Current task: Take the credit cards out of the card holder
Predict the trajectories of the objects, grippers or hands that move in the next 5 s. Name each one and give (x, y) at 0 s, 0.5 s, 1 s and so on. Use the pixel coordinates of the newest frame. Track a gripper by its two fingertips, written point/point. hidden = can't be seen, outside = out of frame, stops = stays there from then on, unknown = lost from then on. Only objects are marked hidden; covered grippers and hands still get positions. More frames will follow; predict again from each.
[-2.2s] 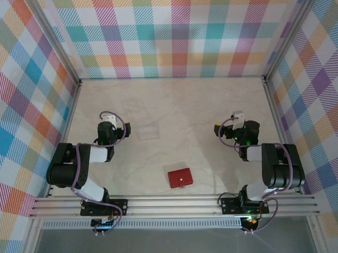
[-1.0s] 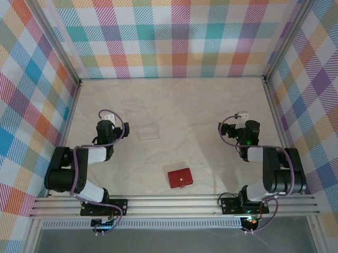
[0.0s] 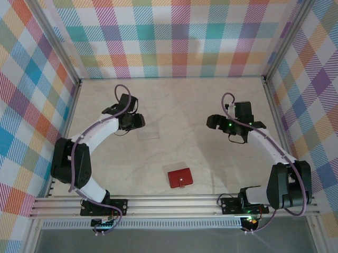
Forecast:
clear plastic tray: (148, 131) (148, 131) (148, 130) (147, 130) (149, 130) (157, 129) (166, 127) (176, 127) stops
robot's left gripper: (132, 121)/(139, 119) (135, 121)/(139, 120) (135, 120)/(138, 119) (134, 120)/(137, 120) (134, 121)/(137, 120) (137, 120)/(137, 120) (159, 116)/(159, 116) (165, 116)/(167, 116) (163, 115)/(167, 115) (166, 137)/(169, 137) (172, 156)/(174, 156)
robot's right gripper: (211, 120)/(224, 123) (211, 121)/(225, 125) (211, 122)/(226, 125) (212, 122)/(226, 126) (211, 122)/(226, 126) (211, 121)/(226, 124) (212, 120)/(227, 123) (212, 121)/(227, 124) (206, 125)/(220, 127) (184, 165)/(197, 164) (174, 186)/(188, 185)

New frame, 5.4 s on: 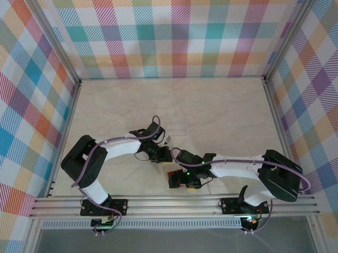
red card holder: (178, 178) (173, 174) (168, 170) (163, 166) stops
robot's left gripper: (169, 157)/(172, 157) (151, 152)/(154, 150) (144, 152)/(147, 151) (151, 158)/(155, 155) (155, 158)/(158, 156) (156, 157)/(159, 156) (156, 157)/(159, 156) (155, 158)/(158, 156) (155, 158)/(158, 157) (152, 158)/(155, 157) (148, 152)/(151, 151)
robot's right gripper: (171, 183)/(186, 183) (166, 167)/(179, 168) (160, 158)/(172, 158) (169, 155)/(178, 149) (173, 160)/(176, 151) (167, 164)/(167, 156) (168, 164)/(168, 157) (167, 161)/(168, 159) (169, 158)/(169, 158) (169, 156)/(174, 149) (166, 155)/(173, 151)

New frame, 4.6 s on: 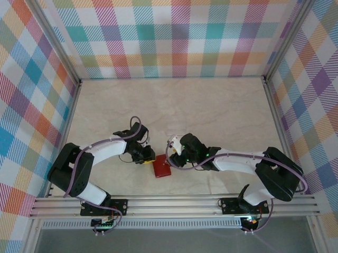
robot's left gripper: (150, 157)/(154, 156) (147, 151)/(151, 150) (141, 151)/(146, 149) (138, 153)/(143, 151) (142, 156)/(149, 153) (153, 159)/(165, 157) (157, 161)/(171, 161) (156, 162)/(174, 164) (156, 161)/(172, 163) (155, 160)/(171, 163) (152, 157)/(166, 159)
robot's right gripper: (168, 155)/(175, 148) (166, 157)/(174, 154) (162, 160)/(174, 157) (165, 160)/(173, 158) (172, 159)/(173, 159) (176, 165)/(176, 165) (180, 167)/(180, 167) stops

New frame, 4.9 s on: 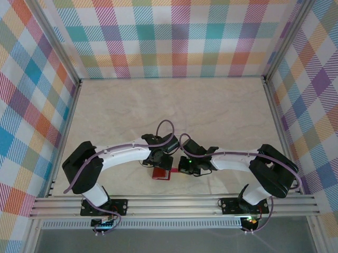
red card holder: (162, 169) (163, 169) (164, 169) (164, 169) (164, 169) (162, 169) (163, 169) (167, 168) stops
robot's left gripper: (153, 158)/(168, 160) (143, 156)/(158, 158) (143, 156)/(160, 157) (143, 156)/(161, 157) (145, 156)/(161, 157) (144, 157)/(150, 157) (146, 160)/(147, 160) (151, 159)/(151, 159) (155, 158)/(155, 158) (155, 158)/(155, 158) (151, 161)/(151, 161)
robot's right gripper: (180, 166)/(181, 166) (182, 166)/(182, 166) (183, 166)/(183, 166) (183, 166)/(183, 166) (183, 166)/(183, 166) (184, 166)/(184, 166) (188, 164)/(188, 165) (187, 161)/(193, 162) (175, 159)/(186, 159) (169, 165)/(184, 164) (171, 165)/(184, 164)

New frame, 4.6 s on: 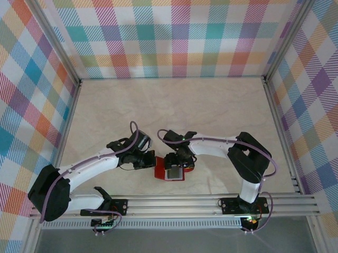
robot's left gripper: (154, 159)/(155, 159) (151, 162)/(151, 162) (151, 164)/(151, 164) (149, 162)/(150, 162) (149, 161)/(151, 160) (151, 164)/(152, 164) (151, 164)/(152, 164) (151, 164)/(152, 164) (151, 164)/(152, 164) (152, 165)/(154, 164) (150, 161)/(151, 161)
robot's right gripper: (169, 165)/(184, 164) (171, 165)/(184, 163) (173, 161)/(186, 160) (176, 163)/(181, 163) (174, 165)/(179, 165) (171, 165)/(175, 165) (185, 162)/(193, 162) (188, 163)/(196, 164) (190, 164)/(196, 164) (187, 159)/(187, 159) (170, 155)/(170, 155)

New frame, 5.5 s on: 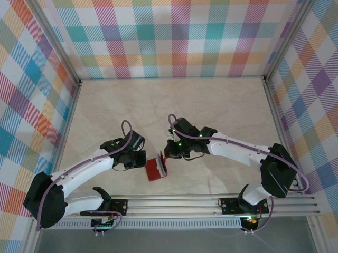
red card holder: (157, 167) (163, 166) (168, 166) (171, 167) stops
robot's left gripper: (142, 158)/(143, 157) (143, 159)/(144, 159) (154, 161)/(155, 160) (161, 159)/(162, 159) (160, 159)/(160, 159) (159, 157)/(159, 157) (159, 157)/(160, 157) (158, 158)/(162, 157) (159, 162)/(163, 161) stops
robot's right gripper: (166, 152)/(166, 152) (171, 151)/(171, 151) (183, 156)/(184, 156) (193, 162)/(194, 162) (193, 163)/(199, 163) (181, 155)/(189, 155) (179, 163)/(184, 164) (177, 160)/(183, 161) (173, 161)/(179, 161) stops

